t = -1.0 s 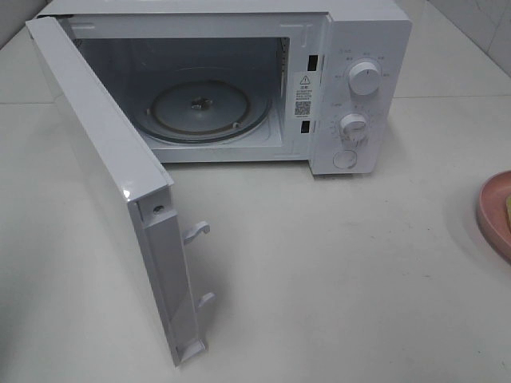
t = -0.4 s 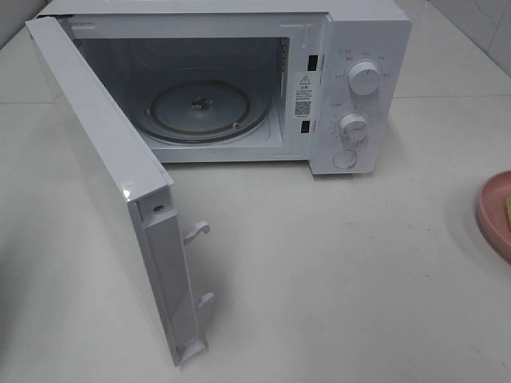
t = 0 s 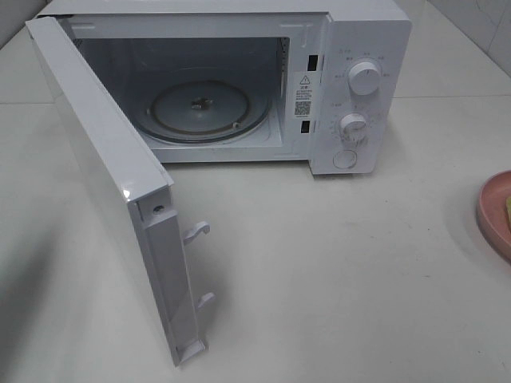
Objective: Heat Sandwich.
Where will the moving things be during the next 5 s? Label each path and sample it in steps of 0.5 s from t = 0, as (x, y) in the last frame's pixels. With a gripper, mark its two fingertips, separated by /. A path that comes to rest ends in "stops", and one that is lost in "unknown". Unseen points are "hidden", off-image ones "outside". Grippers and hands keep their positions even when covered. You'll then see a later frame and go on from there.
white microwave door: (114, 184) (114, 184) (153, 160) (171, 136) (189, 113) (190, 103) (190, 99) stops
black robot gripper: outside (46, 190)/(36, 144) (125, 173)/(113, 132) (202, 145)/(182, 109) (278, 117)/(252, 86) (314, 113)/(286, 86) (328, 109)/(299, 85) (321, 103)/(293, 82) (311, 98)/(282, 78) (286, 136)/(260, 112) (243, 180)/(228, 148)

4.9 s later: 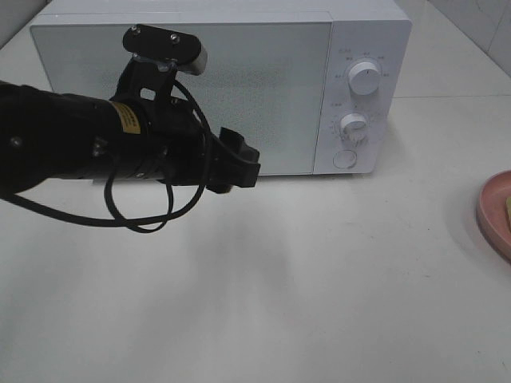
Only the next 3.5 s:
black robot gripper: (256, 174)/(242, 143) (188, 204)/(174, 167) outside outside outside outside outside outside

